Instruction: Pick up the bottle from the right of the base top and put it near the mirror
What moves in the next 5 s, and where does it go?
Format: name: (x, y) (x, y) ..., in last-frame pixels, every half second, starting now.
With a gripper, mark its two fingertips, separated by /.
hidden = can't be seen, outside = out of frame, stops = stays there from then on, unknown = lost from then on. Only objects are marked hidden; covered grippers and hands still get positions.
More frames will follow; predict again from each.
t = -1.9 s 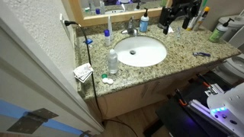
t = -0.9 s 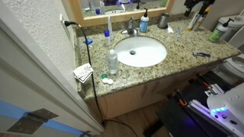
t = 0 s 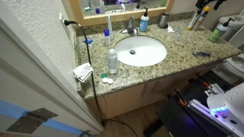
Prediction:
gripper: (214, 9)/(199, 14) (225, 9)/(209, 12) (221, 11)/(207, 15) (237, 9)/(223, 10) (236, 11)/(223, 12) outside/(235, 16) (239, 16)/(228, 17) (231, 21)/(219, 22) (234, 22)/(223, 24) (234, 23)/(223, 24) (231, 23)/(220, 24)

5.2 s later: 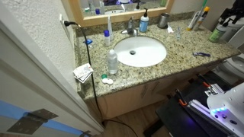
green pump soap bottle: (219, 32) (219, 32) (218, 32) (218, 24) (224, 12) (205, 9) (198, 9) (186, 10) (174, 11) (163, 15) (161, 18)
gripper: (233, 23)/(221, 24) (230, 24)/(221, 25) (226, 26)/(222, 26) (226, 18)/(223, 18) (238, 0)/(234, 0) outside outside (185, 2)/(182, 3) (180, 2)/(177, 3) (167, 7)/(164, 7) (165, 10)/(162, 10)

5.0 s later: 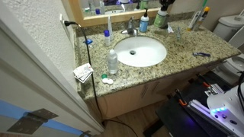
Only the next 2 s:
green pump soap bottle: (161, 18) (155, 20) stops
gripper: (165, 10)/(162, 10) (160, 13)/(156, 13) (158, 15)/(155, 15) (163, 10)/(155, 9) outside

